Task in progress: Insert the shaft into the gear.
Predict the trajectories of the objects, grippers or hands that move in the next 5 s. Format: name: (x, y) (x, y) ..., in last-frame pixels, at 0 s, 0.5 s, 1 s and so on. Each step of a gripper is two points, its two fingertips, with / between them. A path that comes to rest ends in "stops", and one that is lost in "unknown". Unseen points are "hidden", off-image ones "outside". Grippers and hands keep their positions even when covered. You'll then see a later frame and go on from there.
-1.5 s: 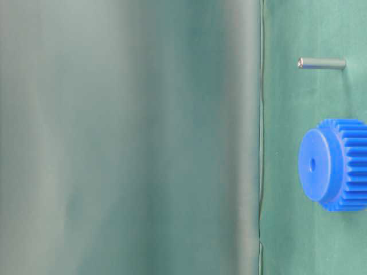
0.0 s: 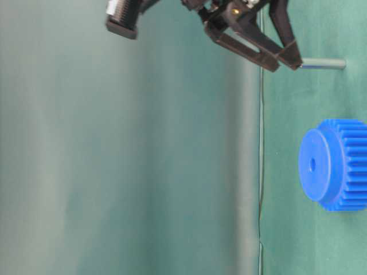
silver metal shaft: (322, 64) (322, 64) (315, 64) (277, 72) (239, 107) (249, 165) (259, 172) (294, 163) (319, 163) (326, 163) (326, 163)
black robot gripper: (298, 66)/(275, 69) (314, 66)/(292, 68) (303, 67)/(296, 68) (264, 74)/(258, 75) (225, 108)/(221, 109) (235, 166)/(231, 165) (244, 175)/(240, 173) (279, 166)/(275, 164) (305, 165)/(301, 163) (312, 167)/(307, 164) (317, 168)/(302, 161)

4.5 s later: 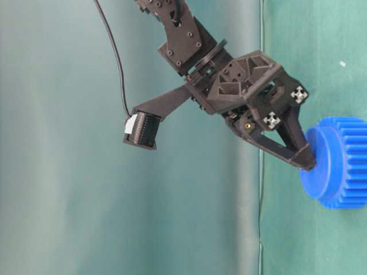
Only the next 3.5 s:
black robot gripper: (312, 167)/(307, 164) (317, 168)/(302, 161) (304, 166)/(288, 158) outside outside outside outside outside

